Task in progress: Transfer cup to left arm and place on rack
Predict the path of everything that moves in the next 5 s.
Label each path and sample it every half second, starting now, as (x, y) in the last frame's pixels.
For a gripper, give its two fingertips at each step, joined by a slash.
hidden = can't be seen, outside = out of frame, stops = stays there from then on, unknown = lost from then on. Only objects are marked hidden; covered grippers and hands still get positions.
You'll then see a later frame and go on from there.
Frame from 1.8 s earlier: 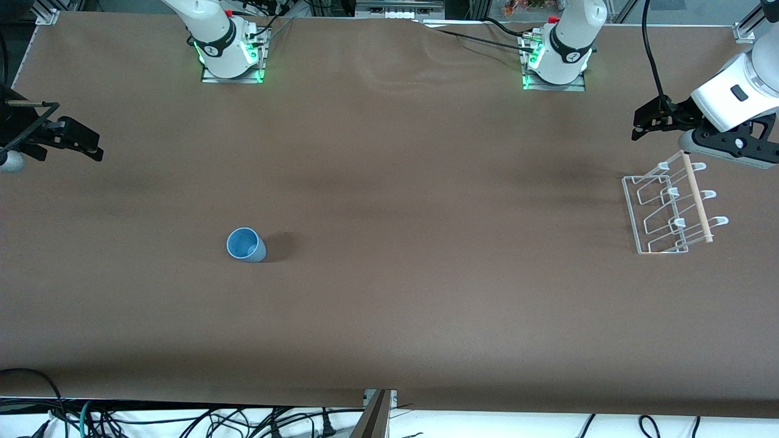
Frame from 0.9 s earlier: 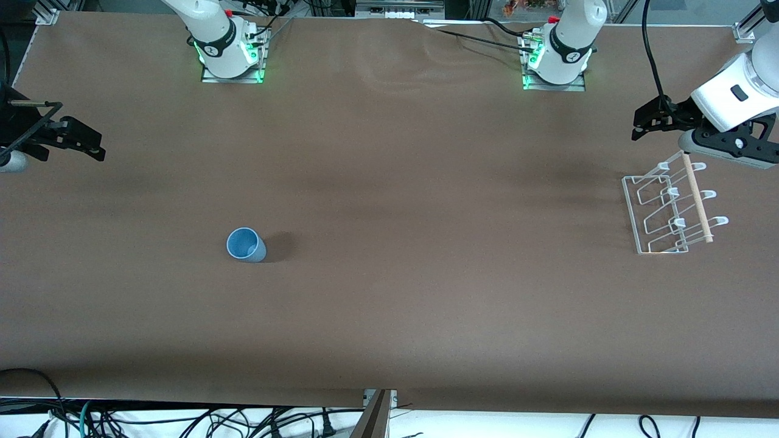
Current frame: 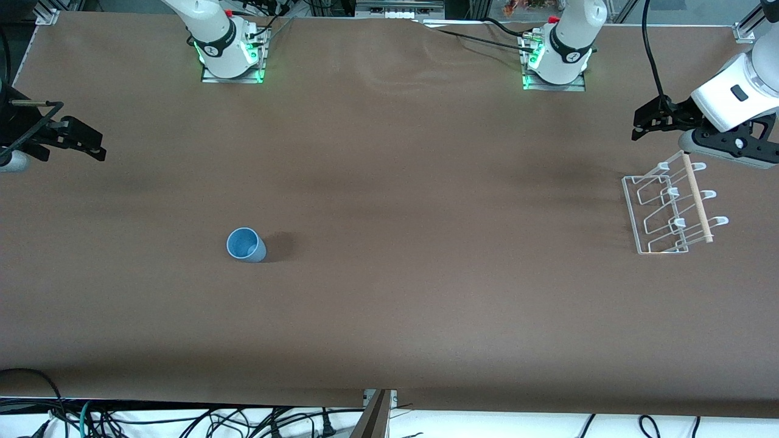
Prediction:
blue plastic cup: (246, 245) (246, 245) (246, 245) (246, 245) (246, 245) (246, 245) (247, 243) (259, 244) (273, 246) (290, 248) (347, 240)
robot's left gripper: (635, 136)/(683, 148) (634, 136)/(682, 148) (633, 136)/(680, 148) (632, 136)/(680, 148) (632, 136)/(680, 148) (632, 136)/(680, 148) (632, 136)/(680, 148) (632, 136)/(680, 148) (632, 136)/(680, 148) (630, 135)/(678, 148) (615, 130)/(661, 144)
robot's right gripper: (49, 156)/(101, 156) (58, 157)/(110, 156) (100, 178)/(148, 175) (152, 223)/(193, 220) (184, 238)/(220, 235) (203, 239)/(237, 235) (213, 238)/(233, 237) (227, 237)/(229, 237) (235, 242)/(237, 242) (269, 243)/(270, 243) (328, 229)/(329, 230)

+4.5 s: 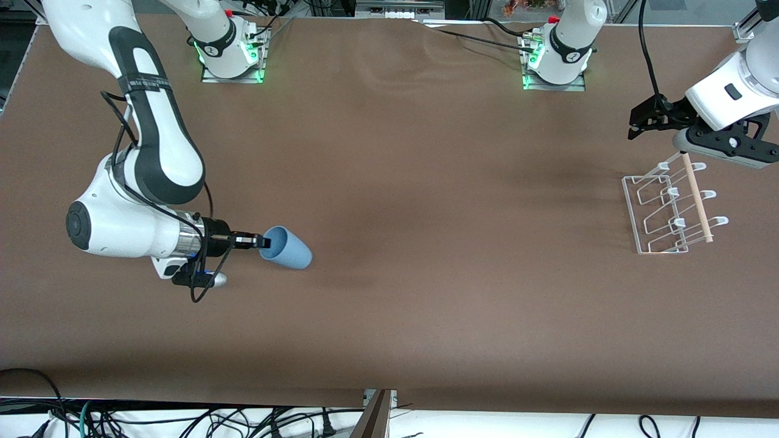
blue plastic cup: (286, 248) (343, 241) (399, 226) (448, 205) (470, 196) (476, 193) (479, 193) (483, 192) (482, 191) (483, 191) (498, 185)
robot's left gripper: (631, 135)/(679, 148) (617, 131)/(664, 145) (581, 138)/(619, 157) (566, 150)/(594, 186) (543, 143)/(558, 187) (518, 160)/(533, 207) (481, 175)/(492, 221) (493, 176)/(500, 221) (488, 183)/(493, 219) (487, 185)/(492, 218) (498, 176)/(501, 210)
robot's right gripper: (265, 243)/(266, 243) (323, 230)/(325, 231) (383, 217)/(384, 218) (427, 195)/(428, 196) (450, 185)/(451, 186) (460, 181)/(461, 181) (459, 183)/(461, 184) (461, 182)/(462, 182) (461, 182)/(462, 183) (460, 182)/(462, 183) (438, 181)/(451, 187)

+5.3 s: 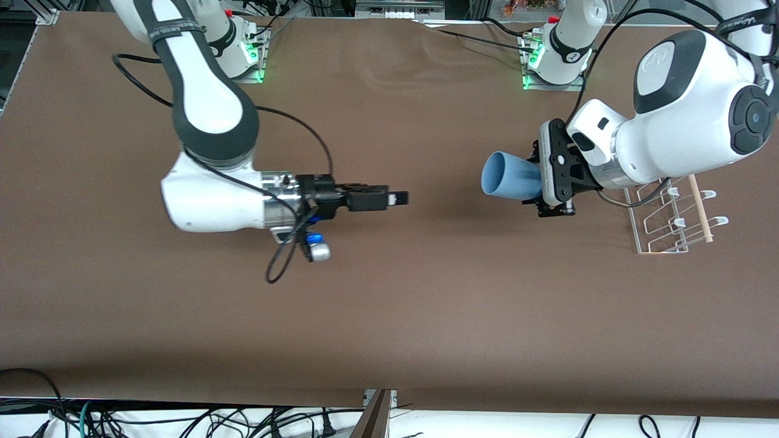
blue plastic cup: (514, 178) (559, 160) hidden hidden (676, 174) hidden hidden (685, 186) (684, 187) hidden hidden
robot's left gripper: (523, 167)/(526, 201) (574, 145)/(579, 178) (637, 134)/(647, 167) (674, 159)/(690, 186) (679, 155)/(704, 172) (665, 152)/(692, 168) (679, 156)/(707, 172) (682, 161)/(708, 178) (682, 165)/(708, 183) (679, 165)/(713, 189) (664, 172)/(702, 193)
robot's right gripper: (387, 192)/(406, 198) (297, 214)/(328, 216) (212, 229)/(253, 232) (114, 222)/(163, 222) (73, 193)/(123, 195) (41, 176)/(94, 180) (41, 170)/(94, 173) (41, 161)/(95, 163) (40, 158)/(93, 160) (37, 152)/(89, 154) (43, 151)/(94, 155)

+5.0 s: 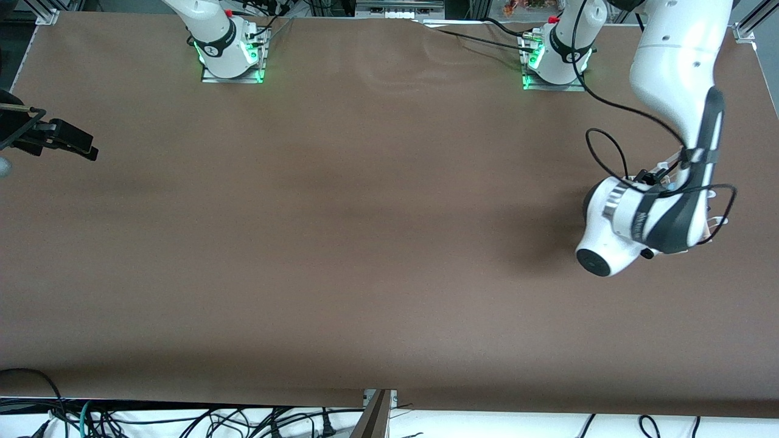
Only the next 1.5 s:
robot's left gripper: (665, 172)/(703, 192) (641, 166)/(687, 180) (636, 152)/(684, 163) (650, 150)/(697, 157)

